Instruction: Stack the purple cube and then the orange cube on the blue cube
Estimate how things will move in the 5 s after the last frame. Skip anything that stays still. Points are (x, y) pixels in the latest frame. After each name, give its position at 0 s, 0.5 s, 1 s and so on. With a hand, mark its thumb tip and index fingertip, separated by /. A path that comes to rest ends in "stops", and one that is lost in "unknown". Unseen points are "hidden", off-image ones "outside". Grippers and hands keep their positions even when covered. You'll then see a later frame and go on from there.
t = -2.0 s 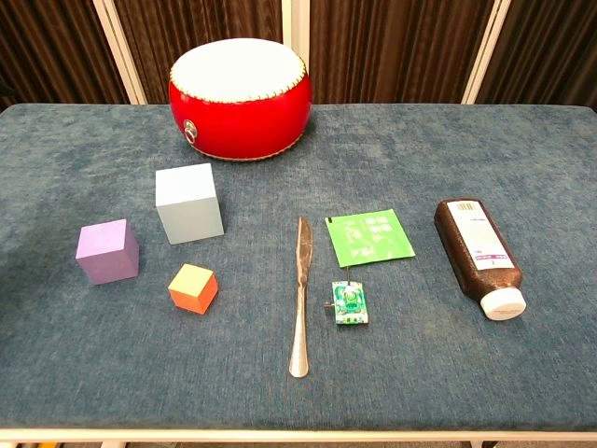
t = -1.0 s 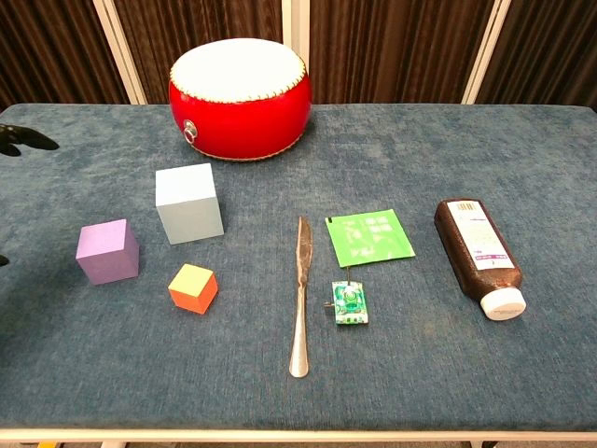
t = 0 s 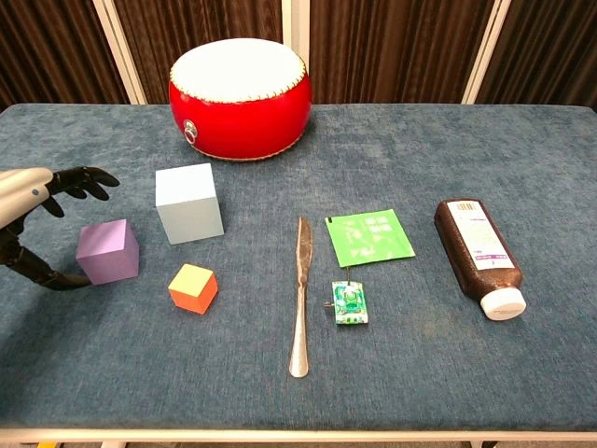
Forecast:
purple cube: (108, 251) (108, 251) (106, 246) (94, 199) (111, 162) (149, 151) (172, 154) (176, 158) (176, 160) (177, 163) (177, 165)
five-fingered robot hand: (91, 281)/(118, 184) (92, 280)/(115, 199) (100, 265)/(117, 200) (90, 214)/(107, 155) (106, 176)/(129, 120) (145, 164)/(167, 110) (169, 167)/(189, 115) (174, 170)/(192, 119) (173, 172)/(192, 121) (173, 176)/(193, 124) (171, 176)/(195, 108)

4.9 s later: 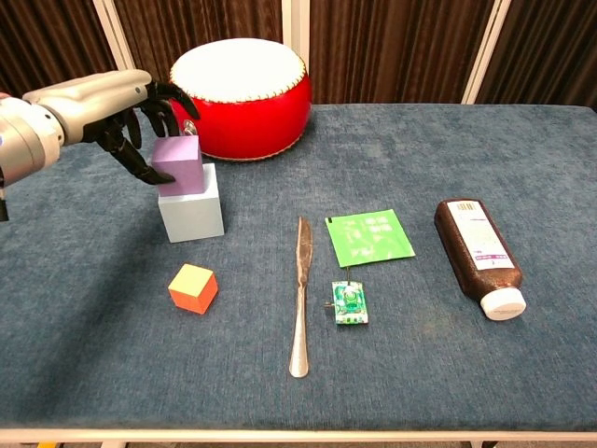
orange cube: (193, 288) (193, 288) (193, 288) (193, 288) (193, 288) (193, 288) (193, 288) (193, 288) (193, 288) (191, 286) (160, 268)
five-fingered robot hand: (173, 180)/(198, 118) (159, 159)/(184, 67) (72, 140)/(96, 57) (88, 254)/(128, 186) (125, 299)/(170, 242) (154, 300)/(199, 248) (172, 302)/(211, 254) (178, 309)/(214, 262) (183, 310)/(217, 268) (184, 302)/(211, 268) (152, 285)/(177, 249)

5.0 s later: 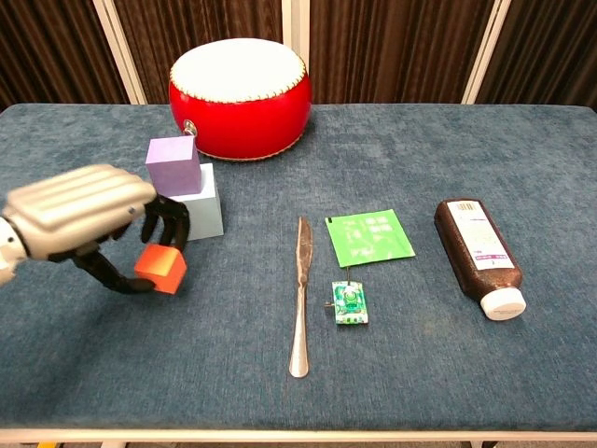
orange cube: (160, 268) (58, 187) (71, 119) (141, 112) (158, 118) (164, 124) (159, 130) (164, 134) stops
five-fingered robot hand: (152, 285)/(177, 249) (55, 203)/(76, 167) (68, 135)/(89, 100) (141, 125)/(156, 91) (158, 131)/(173, 97) (164, 137)/(178, 103) (159, 143)/(172, 110) (164, 147)/(176, 114) (164, 149)/(177, 116) (157, 152)/(190, 96) (62, 125)/(101, 54)

